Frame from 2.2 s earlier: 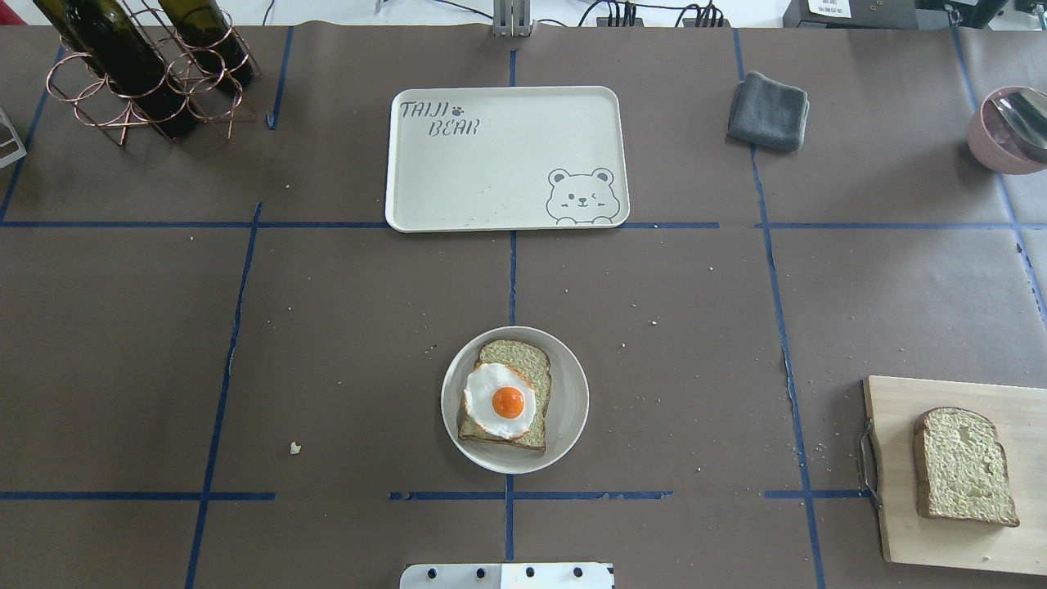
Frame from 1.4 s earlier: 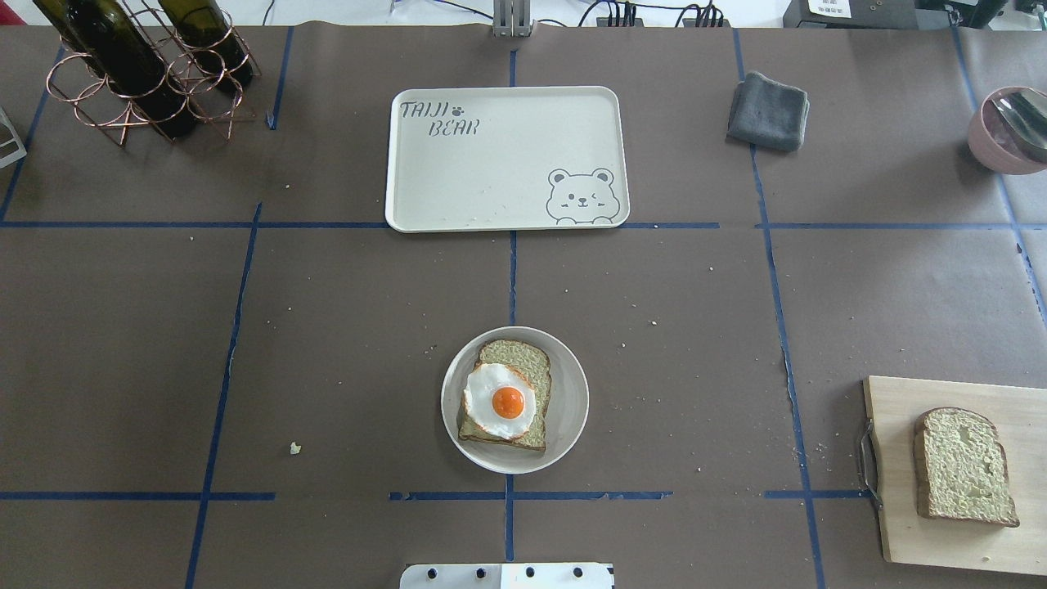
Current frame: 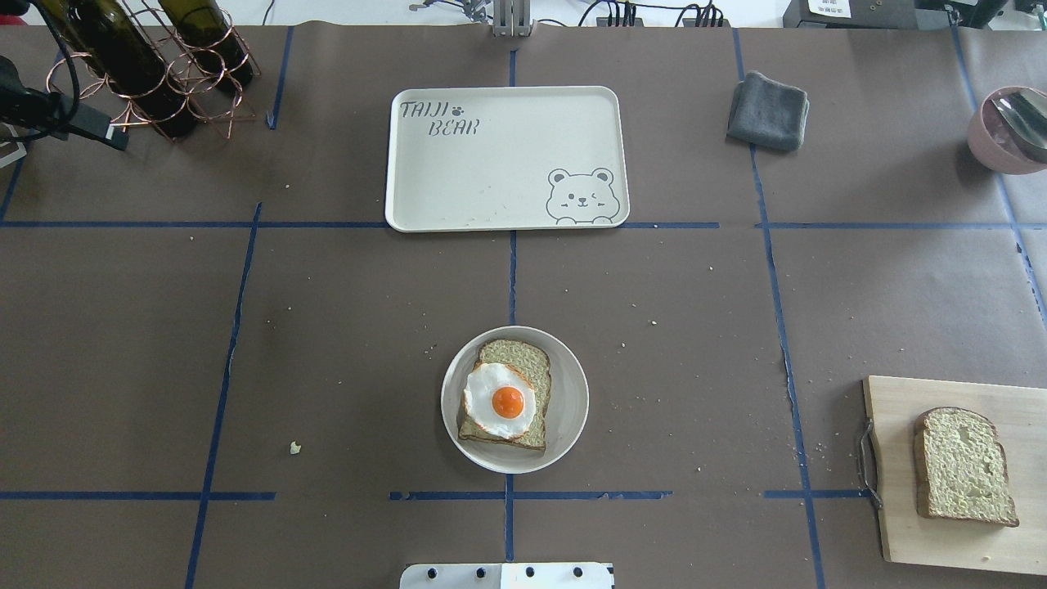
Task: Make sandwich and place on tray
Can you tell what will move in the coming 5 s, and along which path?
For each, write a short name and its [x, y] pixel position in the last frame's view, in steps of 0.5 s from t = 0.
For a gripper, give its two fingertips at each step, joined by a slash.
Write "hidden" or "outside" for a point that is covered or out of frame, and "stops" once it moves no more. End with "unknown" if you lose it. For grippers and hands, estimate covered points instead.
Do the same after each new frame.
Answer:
plain bread slice: [965, 466] [965, 466] [965, 466] [965, 466] [965, 466] [965, 466] [965, 466] [965, 466] [963, 466] [957, 466] [946, 439]
robot's left gripper: [87, 143]/[139, 150] [156, 176]/[211, 176] [196, 193]/[251, 189] [209, 196]/[265, 192] stops
robot's right gripper: outside outside [1005, 388]/outside [969, 433]/[1027, 440] [981, 457]/[1039, 462] [981, 469]/[1022, 472] [984, 470]/[1013, 472] [986, 471]/[1014, 473] [993, 472]/[1005, 473] [988, 468]/[993, 468] [984, 441]/[987, 441]

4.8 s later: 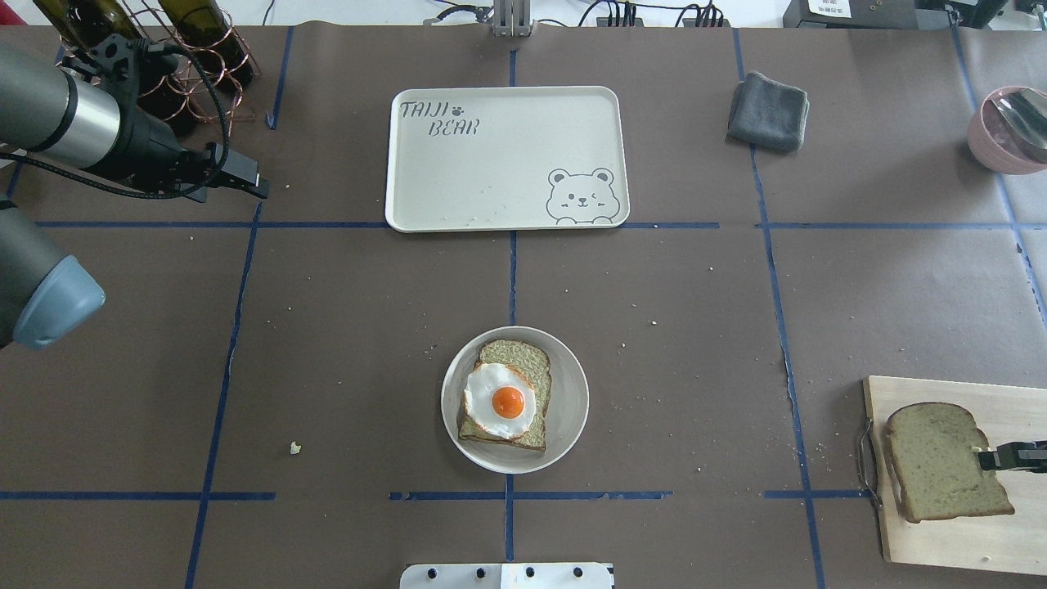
plain bread slice: [946, 463] [934, 407] [862, 323] [675, 247] [547, 304] [505, 373] [499, 388] stops
robot's left gripper: [209, 197]/[265, 193] [209, 197]/[265, 193] [209, 198]/[265, 194] [208, 199]/[264, 194] [207, 200]/[263, 195] [207, 200]/[263, 196] [207, 201]/[263, 196] [209, 201]/[264, 196] [242, 213]/[298, 208] [321, 282]/[379, 276] [386, 350]/[434, 345]
robot's right gripper: [982, 459]/[987, 459] [984, 409]/[987, 410] [902, 317]/[905, 318] [715, 249]/[718, 251] [579, 308]/[583, 310] [539, 376]/[543, 377] [533, 394]/[537, 395] [528, 383]/[555, 392] [562, 321]/[621, 344] [652, 286]/[717, 293] [757, 251]/[823, 247]

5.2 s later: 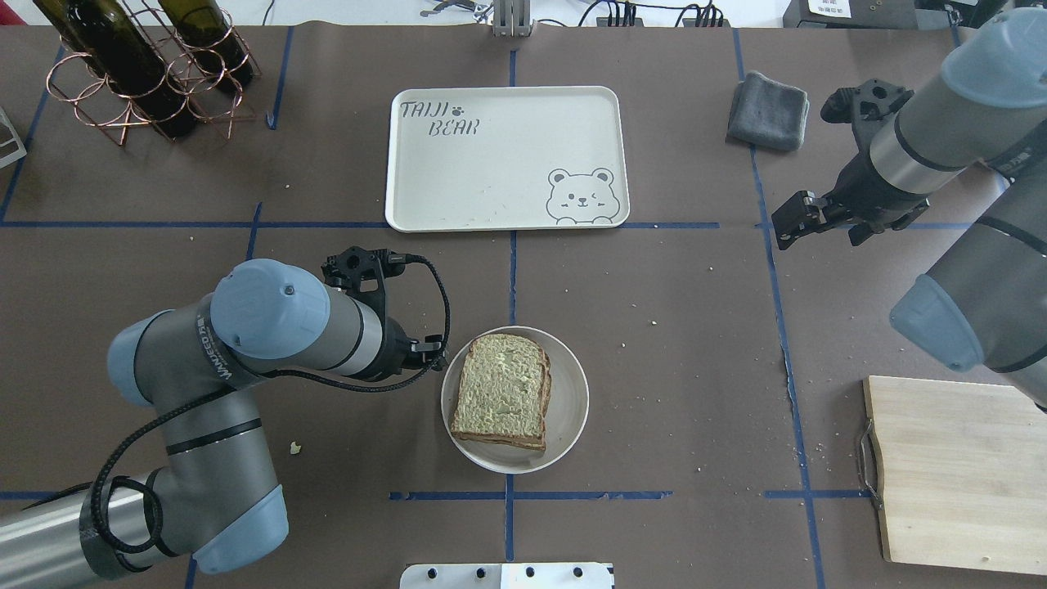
plain bread slice: [501, 389] [501, 389] [501, 389] [504, 388] [517, 385] [519, 349] [495, 251] [489, 200] [490, 170] [492, 140] [492, 136]
bread slice with egg topping: [505, 394] [505, 394] [505, 394] [506, 394] [518, 391] [521, 361] [502, 269] [497, 218] [499, 186] [500, 154] [501, 150]
fried egg: hidden hidden hidden hidden hidden [515, 358] [495, 270] [491, 218] [494, 186] [497, 154] [497, 150]
round white plate: [515, 399] [515, 399] [515, 399] [515, 399] [526, 396] [531, 362] [508, 267] [501, 215] [501, 182] [501, 149] [501, 145]
robot's left gripper: [402, 365]/[440, 362] [423, 391]/[457, 388] [435, 393]/[457, 392] [444, 402]/[460, 402] [457, 398]/[460, 398] [462, 366]/[464, 366] [437, 293]/[439, 292] [456, 218]/[458, 216] [467, 197]/[469, 195] [461, 184]/[463, 182] [458, 184]/[463, 179]
robot's right gripper: [780, 244]/[846, 240] [807, 238]/[873, 233] [818, 234]/[884, 229] [823, 230]/[890, 225] [841, 230]/[907, 223] [904, 224]/[969, 209] [990, 221]/outside outside outside stops

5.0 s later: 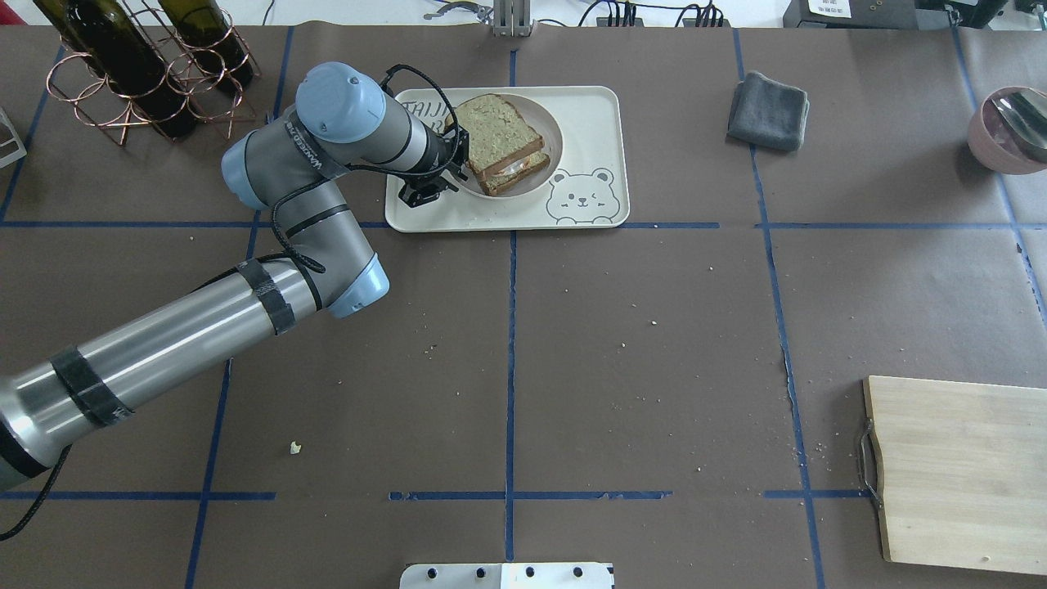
robot's left gripper: [455, 186]/[462, 178] [395, 203]/[434, 167] [286, 184]/[346, 166] [100, 137]/[169, 149] outside/[13, 141] outside outside outside outside stops

